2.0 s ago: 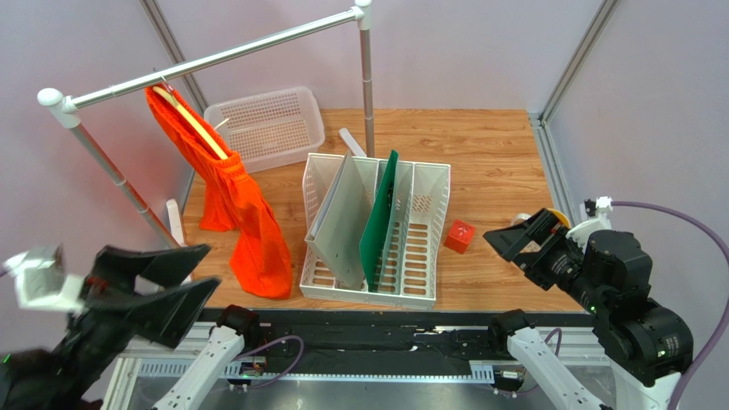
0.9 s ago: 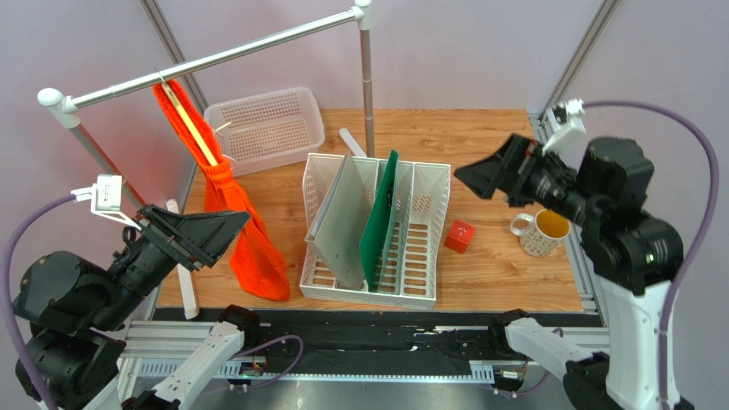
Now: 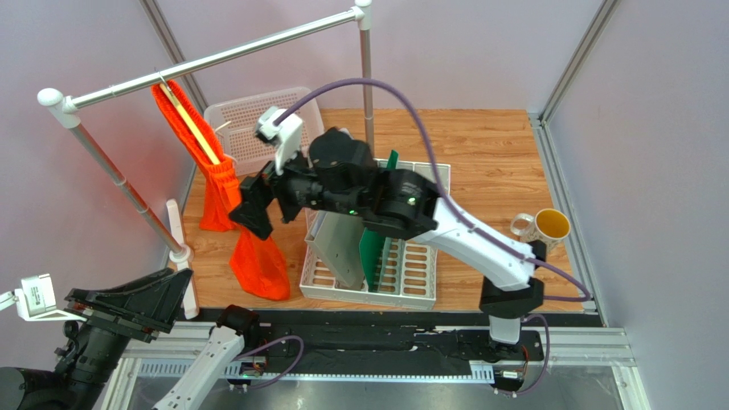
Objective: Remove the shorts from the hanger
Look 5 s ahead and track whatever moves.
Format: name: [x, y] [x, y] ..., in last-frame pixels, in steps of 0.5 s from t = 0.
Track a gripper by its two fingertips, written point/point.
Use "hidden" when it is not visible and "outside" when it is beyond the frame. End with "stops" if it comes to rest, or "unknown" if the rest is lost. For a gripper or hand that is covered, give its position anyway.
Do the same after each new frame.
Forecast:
orange shorts: [232, 205] [232, 205] [231, 204] [223, 197] [218, 180] [225, 170] [239, 191] [248, 207] [256, 231] [258, 236] [259, 238]
yellow hanger: [190, 128] [190, 128] [185, 128] [174, 125] [185, 106] [200, 95] [210, 134] [219, 154] [224, 176] [224, 180] [225, 185]
robot's left gripper: [172, 267]/[190, 267] [142, 274]/[167, 277] [129, 275]/[160, 280] [136, 276]/[167, 284] [138, 283]/[167, 296] [157, 277]/[186, 290] [189, 240]/[215, 247] [214, 201]/[241, 200] [218, 181]/[242, 174] [227, 201]/[246, 185] [226, 197]/[241, 183]
robot's right gripper: [231, 214]/[262, 179] [208, 211]/[242, 184] [217, 184]/[224, 180] [207, 179]/[213, 175] [204, 165]/[209, 162] [221, 143]/[226, 141] [232, 174]/[236, 172] [249, 193]/[254, 191] [254, 212]/[258, 209] [264, 218]/[268, 215] [268, 223]/[272, 219]

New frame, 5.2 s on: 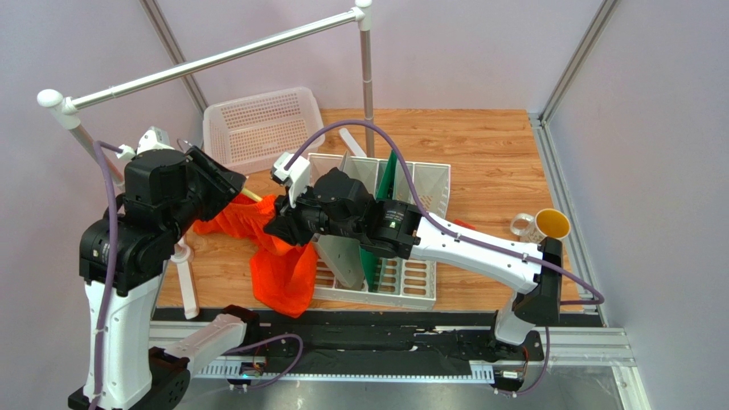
orange shorts: [260, 239] [258, 234] [253, 228] [249, 231] [247, 230] [249, 231] stops
yellow hanger: [226, 187] [224, 174] [218, 162] [217, 163] [216, 161] [221, 163] [230, 168] [238, 168] [244, 165] stops
robot's left gripper: [229, 191]/[243, 177] [242, 163]/[242, 163] [240, 172]/[240, 172] [240, 174]/[240, 174] [237, 170]/[237, 170] [237, 166]/[237, 166] [244, 157]/[244, 157] [245, 156]/[245, 156] [246, 140]/[246, 140] [240, 137]/[240, 137] [240, 133]/[240, 133]
robot's right gripper: [267, 227]/[271, 223] [262, 221]/[266, 216] [237, 225]/[263, 194] [240, 214]/[261, 194] [246, 210]/[258, 199] [252, 205]/[252, 205] [267, 215]/[267, 214] [275, 211]/[275, 211] [285, 225]/[285, 225] [283, 226]/[283, 226] [280, 220]/[281, 220]

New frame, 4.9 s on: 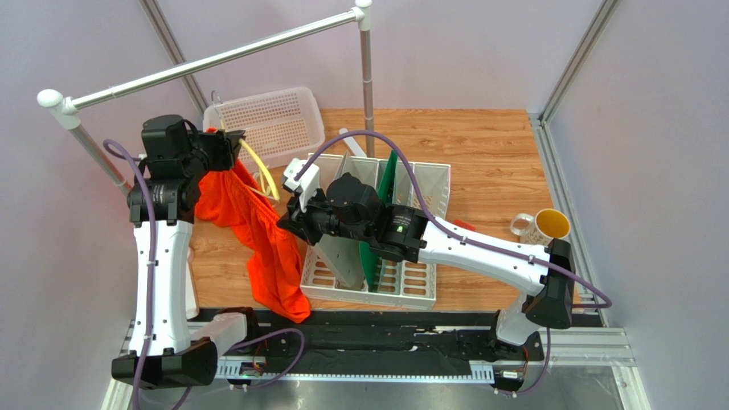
yellow hanger: [243, 163] [246, 180] [243, 177] [237, 184] [241, 187] [242, 188] [240, 184] [238, 181] [227, 178] [228, 194] [244, 152]
robot's left gripper: [241, 133]/[241, 133] [241, 144]/[241, 144] [232, 137]/[232, 137] [225, 139]/[225, 139] [233, 143]/[233, 143] [239, 151]/[239, 151] [238, 149]/[238, 149] [236, 148]/[236, 148] [231, 151]/[231, 149] [239, 191]/[233, 159] [236, 202]/[231, 173]
robot's right gripper: [280, 222]/[281, 222] [271, 217]/[271, 216] [256, 208]/[256, 207] [239, 204]/[265, 185] [263, 196]/[293, 179] [278, 168]/[313, 152] [256, 203]/[280, 179] [250, 210]/[264, 199] [260, 206]/[261, 205] [263, 222]/[264, 221] [286, 184]/[287, 183]

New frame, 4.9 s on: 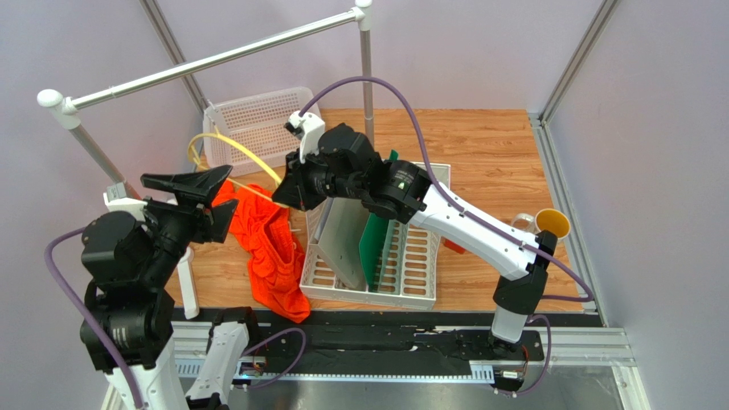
yellow hanger: [235, 164] [278, 106] [306, 94] [324, 80] [346, 69] [356, 85] [361, 87] [359, 81] [361, 90] stops
robot's left gripper: [235, 197]/[229, 166] [254, 218]/[259, 200] [249, 216]/[261, 204] [256, 212]/[268, 199] [260, 208]/[271, 195] [261, 205]/[272, 192] [263, 208]/[274, 194] [262, 212]/[274, 199] [261, 227]/[275, 212] [254, 246]/[273, 219] [260, 260]/[263, 229]
robot's right gripper: [278, 194]/[279, 193] [313, 138]/[313, 137] [339, 123]/[340, 122] [357, 118]/[358, 118] [377, 115]/[378, 114] [384, 127]/[385, 127] [389, 137]/[390, 137] [377, 149]/[405, 140] [416, 141]/[455, 139] [438, 165]/[478, 165] [459, 169]/[499, 169]

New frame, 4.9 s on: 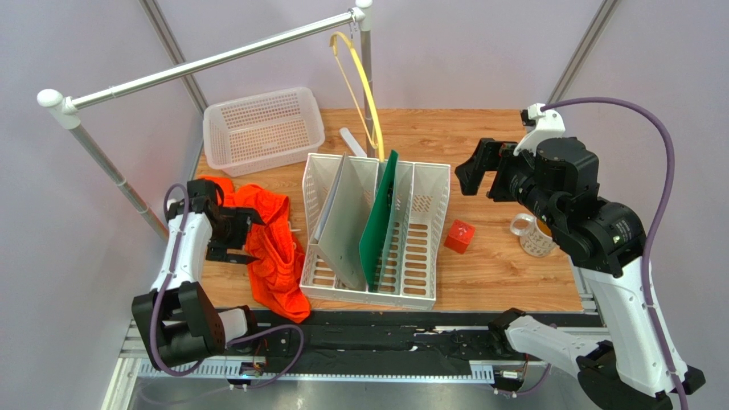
orange shorts: [257, 245] [260, 244] [261, 239] [261, 205] [257, 160] [249, 96] [263, 91] [270, 112] [270, 121] stops
robot's left gripper: [259, 259]/[264, 228] [265, 253]/[262, 227] [265, 238]/[265, 233] [255, 184]/[255, 184] [249, 131]/[249, 131] [237, 61]/[237, 61] [249, 57]/[249, 57] [260, 107]/[260, 107] [258, 125]/[256, 97] [261, 124]/[259, 96] [277, 122]/[281, 93]
robot's right gripper: [458, 170]/[498, 170] [465, 160]/[506, 163] [469, 158]/[511, 162] [480, 166]/[522, 167] [486, 166]/[529, 168] [477, 147]/[519, 154] [478, 134]/[518, 145] [480, 129]/[519, 142] [470, 125]/[509, 138] [469, 124]/[508, 136] [469, 146]/[508, 154]

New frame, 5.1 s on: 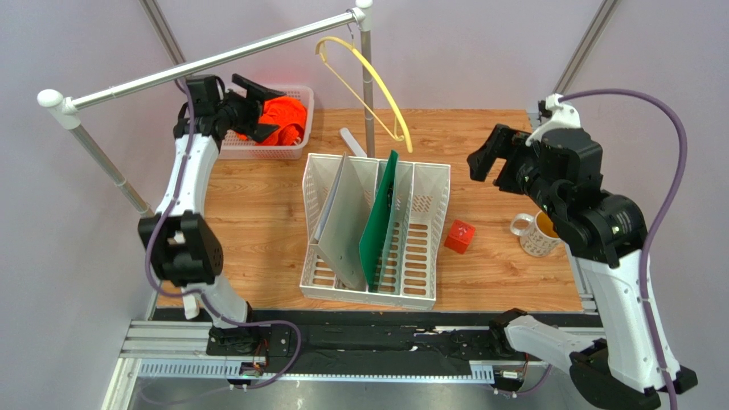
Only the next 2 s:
robot's left gripper: [278, 125]/[283, 96] [271, 180]/[284, 161] [283, 253]/[295, 264] [289, 243]/[292, 228] [291, 238]/[289, 223]
robot's right gripper: [471, 158]/[509, 166] [457, 184]/[490, 195] [449, 252]/[462, 264] [441, 259]/[455, 276] [433, 263]/[449, 278]

